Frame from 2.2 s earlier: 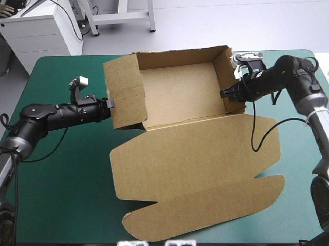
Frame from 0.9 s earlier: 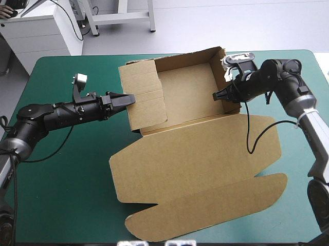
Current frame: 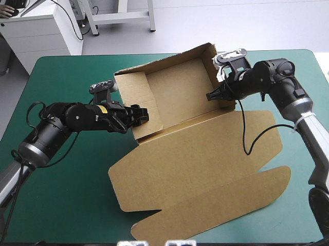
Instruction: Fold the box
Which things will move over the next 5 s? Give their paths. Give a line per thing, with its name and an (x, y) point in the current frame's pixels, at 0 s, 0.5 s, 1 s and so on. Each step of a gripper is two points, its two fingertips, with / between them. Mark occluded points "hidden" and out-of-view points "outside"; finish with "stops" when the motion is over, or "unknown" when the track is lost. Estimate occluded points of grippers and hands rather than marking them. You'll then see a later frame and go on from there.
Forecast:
brown cardboard box: (194, 145) (190, 137) (191, 136) (185, 134) (183, 137) (184, 142) (184, 148) (183, 149) stops
left gripper: (148, 111)/(146, 117) (147, 106)/(143, 114) (148, 106)/(135, 116) (152, 97)/(135, 106) (156, 97)/(137, 104) (159, 100)/(140, 107) (162, 104)/(143, 109) (163, 97)/(145, 103) (164, 88)/(147, 95) (161, 77)/(146, 83) (143, 76)/(130, 77)
right gripper: (207, 97)/(220, 98) (204, 93)/(219, 94) (205, 92)/(219, 94) (205, 93)/(221, 97) (204, 97)/(221, 101) (203, 102)/(220, 105) (201, 107)/(219, 110) (200, 103)/(217, 107) (198, 98)/(215, 103) (198, 91)/(213, 98) (198, 87)/(213, 95)

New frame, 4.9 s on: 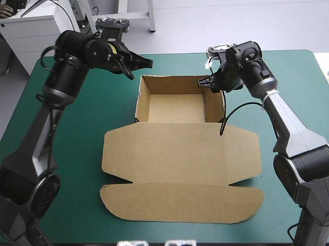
brown cardboard box: (181, 150) (182, 149) (182, 149) (182, 149) (181, 150) (181, 150) (181, 150) (183, 151) (228, 119) (282, 126) (281, 127)
left gripper: (152, 64)/(139, 66) (121, 109)/(106, 105) (111, 123)/(97, 114) (102, 136)/(90, 122) (93, 148)/(82, 131) (86, 160)/(75, 140) (79, 171)/(68, 149) (72, 219)/(62, 185) (69, 235)/(60, 196) stops
right gripper: (198, 83)/(214, 91) (197, 97)/(212, 106) (198, 95)/(212, 104) (199, 92)/(213, 101) (199, 89)/(213, 98) (198, 99)/(213, 108) (196, 110)/(212, 118) (196, 109)/(216, 116) (245, 78)/(264, 85) (307, 83)/(326, 90) (307, 76)/(319, 86)

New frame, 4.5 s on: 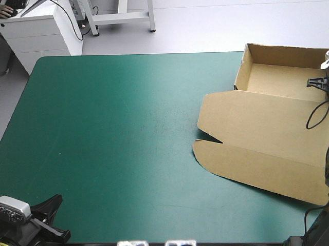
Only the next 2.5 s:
right gripper: (307, 83)/(326, 90) (307, 76)/(319, 86) (306, 69)/(313, 83) (293, 114)/(301, 112) (277, 171)/(287, 150) (262, 226)/(274, 187)

